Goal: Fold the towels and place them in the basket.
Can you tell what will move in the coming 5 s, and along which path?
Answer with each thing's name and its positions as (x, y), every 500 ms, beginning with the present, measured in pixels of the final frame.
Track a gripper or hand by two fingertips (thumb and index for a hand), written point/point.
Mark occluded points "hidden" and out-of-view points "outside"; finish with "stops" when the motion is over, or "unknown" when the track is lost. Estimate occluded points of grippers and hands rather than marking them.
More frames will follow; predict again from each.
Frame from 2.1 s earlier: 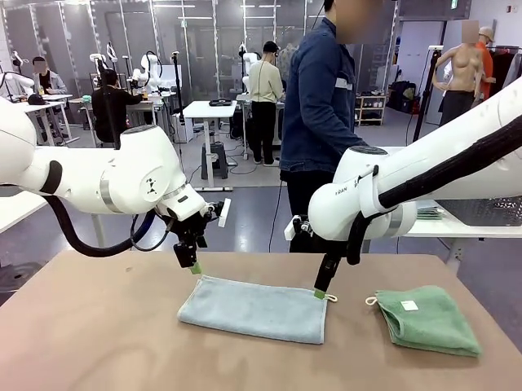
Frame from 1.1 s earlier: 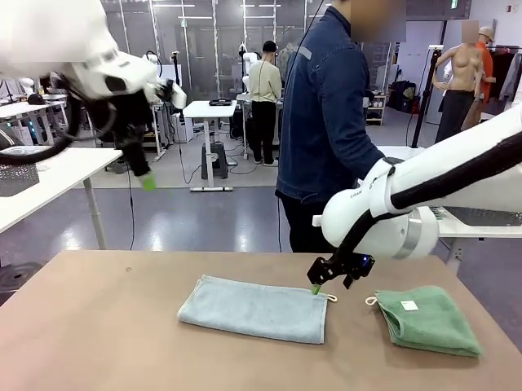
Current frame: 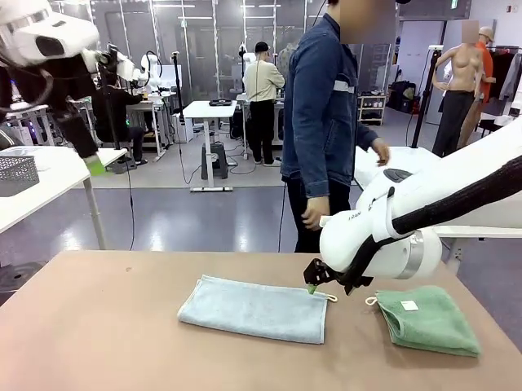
light blue towel: (255, 310) (255, 310) (255, 310) (255, 310) (255, 310) (255, 310) (255, 310) (255, 310) (256, 310) (258, 310) (288, 310)
dark gray plastic basket: hidden hidden (440, 181) (424, 169) (412, 165) (404, 164) stops
stack of folded towels: hidden hidden hidden hidden hidden hidden hidden hidden (417, 152) (407, 147) hidden
hand on the left: (324, 226)/(313, 230) (330, 230)/(319, 235) (335, 235)/(325, 241) outside outside (405, 191)/(404, 201) (396, 182)/(395, 192) (404, 172)/(404, 182) (424, 145)/(423, 155) (415, 140)/(412, 151) (411, 150)/(409, 158)
hand on the right: (378, 161)/(383, 165) (403, 166)/(413, 165) (427, 170)/(444, 165) (386, 158)/(405, 153) (378, 147)/(390, 147) (374, 145)/(384, 145) (385, 144)/(398, 144) (383, 146)/(396, 144) outside outside outside
robot's left gripper: (95, 169)/(81, 148) (18, 122)/outside (1, 115)/outside outside stops
robot's right gripper: (347, 293)/(312, 290) (352, 308)/(316, 300) (347, 318)/(311, 307) (344, 320)/(309, 306) (342, 321)/(308, 306) (342, 315)/(306, 305) (337, 319)/(301, 310) (322, 318)/(310, 315) (319, 317)/(312, 315) (318, 317)/(314, 316) (343, 297)/(339, 297)

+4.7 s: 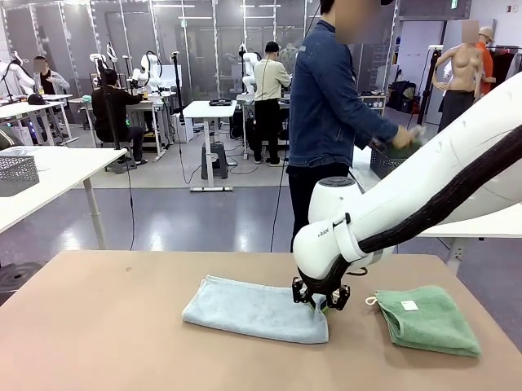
light blue towel: (259, 310) (308, 310) (295, 309) (286, 311) (282, 313) stops
hand on the left: (412, 138)/(408, 149) (411, 157)/(409, 164) (394, 146)/(389, 156) outside outside outside outside outside outside (210, 216)/(207, 223) (235, 218)/(233, 225)
robot's right gripper: (320, 314)/(317, 313) (356, 280)/(352, 280) (311, 271)/(307, 272) (282, 291)/(278, 291) (273, 293)/(253, 294) (272, 291)/(246, 291) (282, 288)/(246, 285) stops

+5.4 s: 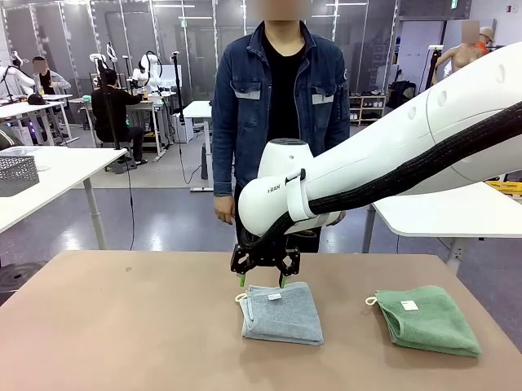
light blue towel: (281, 314) (281, 314) (281, 314) (281, 314) (281, 314) (281, 314) (274, 315) (267, 315) (266, 315) (268, 313) (313, 300)
hand on the right: (331, 220)/(334, 225) (328, 221)/(330, 226) (325, 221)/(327, 228) stops
robot's right gripper: (280, 286)/(243, 283) (287, 276)/(250, 270) (322, 275)/(289, 259) (323, 294)/(299, 274) (321, 307)/(298, 287) (312, 308)/(298, 295) (300, 308)/(293, 302) (291, 308)/(290, 306) (291, 307)/(289, 306) (293, 302)/(292, 301) (320, 275)/(319, 274)

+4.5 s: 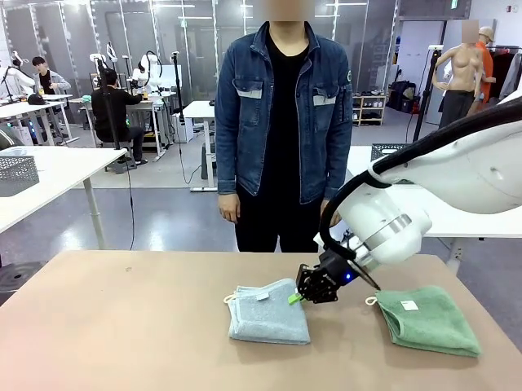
light blue towel: (268, 313) (313, 300) (353, 287) (387, 279) (413, 289) (425, 305) (428, 311) stops
hand on the left: (239, 217)/(237, 223) (239, 217)/(237, 223) (240, 217)/(237, 223) (240, 217)/(237, 223) (240, 216)/(237, 223) (241, 216)/(239, 222) (242, 216)/(240, 222) (251, 216)/(249, 222) (268, 215)/(265, 222) (265, 215)/(262, 222) (262, 231)/(259, 238)
hand on the right: (321, 220)/(323, 227) (322, 220)/(324, 228) (323, 221)/(324, 228) (323, 221)/(324, 228) (323, 220)/(323, 227) (322, 220)/(323, 226) (322, 220)/(323, 226) (332, 219)/(332, 226) (340, 219)/(341, 226) (342, 222)/(343, 229) (346, 227)/(347, 235)
robot's right gripper: (293, 302)/(292, 301) (320, 275)/(319, 274) (355, 258)/(354, 257) (398, 247)/(397, 246) (416, 264)/(415, 263) (447, 285)/(441, 283) (458, 293)/(431, 286) (460, 291)/(431, 285) (461, 291)/(431, 285) (461, 291)/(431, 285) (470, 268)/(439, 265)

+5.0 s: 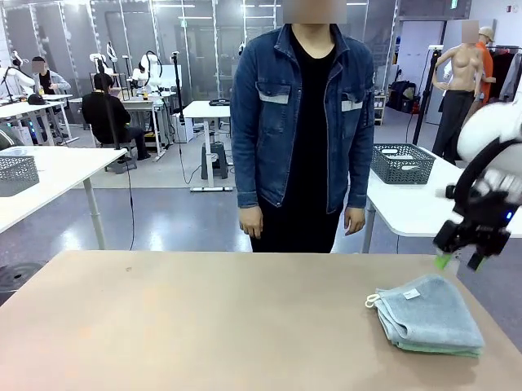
light blue towel: (429, 314) (429, 314) (429, 314) (429, 314) (429, 314) (427, 312) (428, 272) (431, 183) (412, 138) (403, 158) (403, 160)
green towel: (427, 321) (427, 321) (427, 321) (427, 321) (427, 321) (426, 319) (430, 279) (434, 190) (415, 140) hidden hidden
hand on the left: (262, 231)/(259, 238) (253, 237)/(249, 244) (243, 244)/(239, 250) (247, 239)/(244, 246) (253, 231)/(249, 238) (253, 228)/(250, 236) (253, 235)/(248, 242) (261, 250)/(254, 255) (311, 243)/(300, 249) (340, 226)/(330, 233) (344, 227)/(334, 235)
hand on the right: (346, 227)/(347, 235) (354, 232)/(357, 240) (362, 236)/(367, 246) (411, 256)/(419, 264) (445, 285)/(467, 298) (435, 300)/(470, 311) (430, 265)/(461, 266) (429, 171)/(438, 166) (407, 130)/(401, 137) (396, 147)/(402, 148) (398, 138)/(407, 133)
robot's right gripper: (470, 268)/(439, 265) (512, 186)/(479, 187) outside/(513, 126) outside/(515, 98) stops

